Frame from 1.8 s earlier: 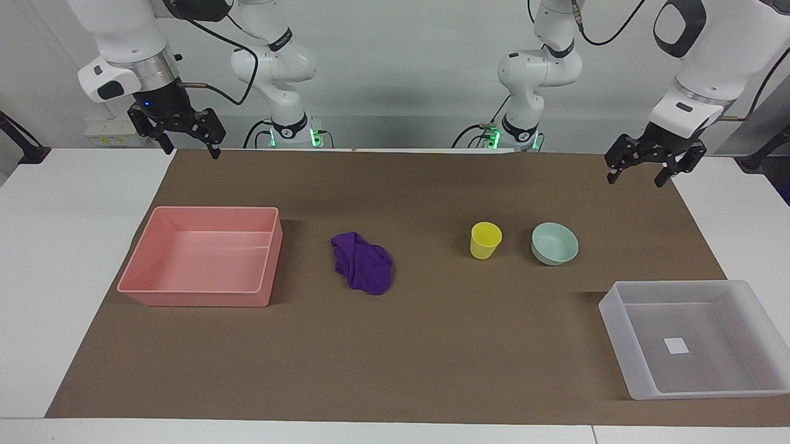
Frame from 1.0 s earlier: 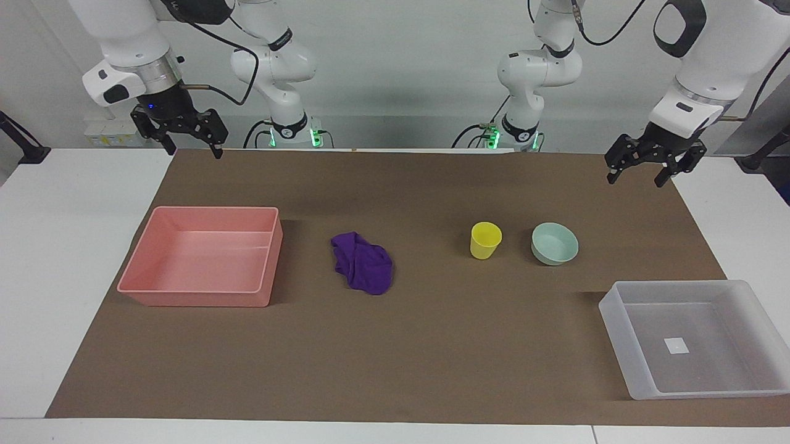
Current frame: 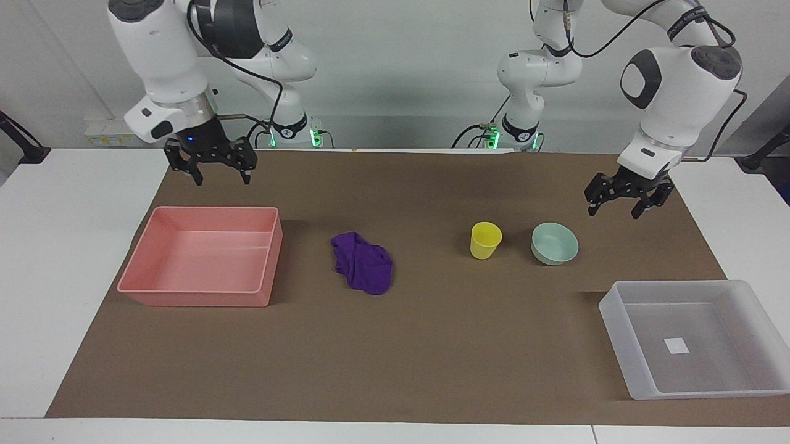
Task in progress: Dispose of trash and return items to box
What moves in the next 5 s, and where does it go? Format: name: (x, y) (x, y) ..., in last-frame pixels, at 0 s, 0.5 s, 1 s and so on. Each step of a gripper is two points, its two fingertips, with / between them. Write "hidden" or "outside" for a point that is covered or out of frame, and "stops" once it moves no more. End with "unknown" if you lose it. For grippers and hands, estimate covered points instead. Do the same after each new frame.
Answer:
purple cloth: (363, 263) (363, 263) (363, 263) (363, 264) (363, 266) (354, 256) (325, 231) (285, 223) (224, 240) (211, 261) (217, 262)
pale green bowl: (554, 243) (554, 243) (554, 243) (563, 244) (594, 254) (644, 287) (688, 338) (683, 345) stops
robot's left gripper: (583, 228)/(621, 230) (566, 247)/(601, 249) (566, 256)/(592, 256) (580, 254)/(581, 254) (623, 252)/(624, 252) (689, 291)/(690, 291) (717, 335)/(718, 335) (710, 341)/(712, 341) (689, 336)/(720, 332) (631, 288)/(675, 288) (525, 249)/(563, 253)
robot's right gripper: (236, 207)/(279, 204) (307, 262)/(345, 259) (331, 272)/(365, 269) (337, 270)/(369, 267) (350, 270)/(356, 270) (344, 253)/(347, 253) (314, 227)/(318, 227) (227, 223)/(231, 223) (192, 251)/(196, 251) (201, 266)/(205, 266) (193, 266)/(217, 266)

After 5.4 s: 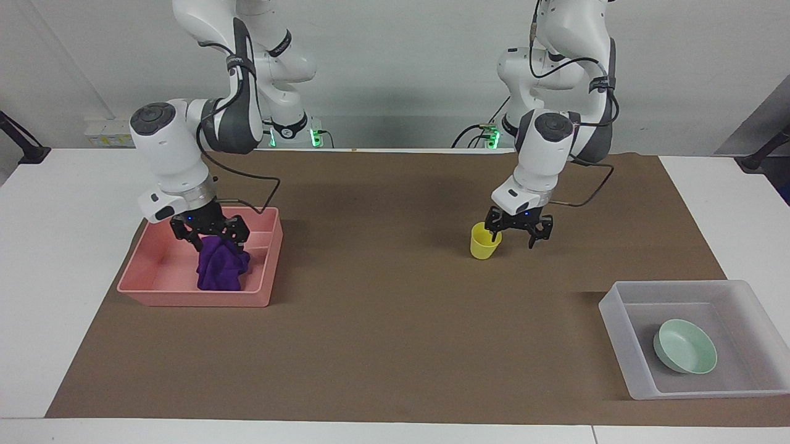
yellow cup: (485, 239) (485, 239) (507, 248) (579, 268) (662, 292) (695, 316) (698, 332) (692, 336) stops
robot's left gripper: (494, 242)/(528, 247) (488, 245)/(500, 245) (510, 250)/(511, 250) (593, 271)/(594, 271) (682, 289)/(683, 289) (716, 319)/(717, 319) (714, 329)/(716, 329) (707, 334)/(708, 334) (702, 336)/(718, 330) (689, 307)/(728, 302) (605, 247)/(649, 250)
robot's right gripper: (200, 250)/(237, 251) (195, 207)/(236, 210) (176, 170)/(219, 173) (169, 151)/(212, 155) stops

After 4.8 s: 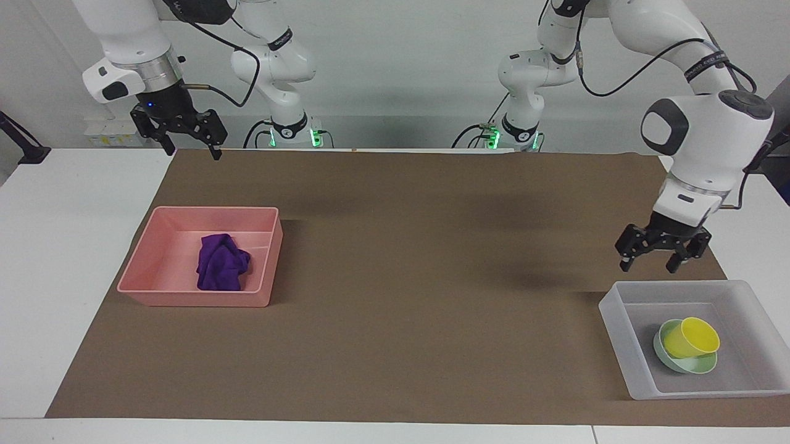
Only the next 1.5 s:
robot's left gripper: (631, 271)/(674, 272) (596, 202)/(640, 206) (598, 182)/(642, 185) (608, 179)/(652, 179)

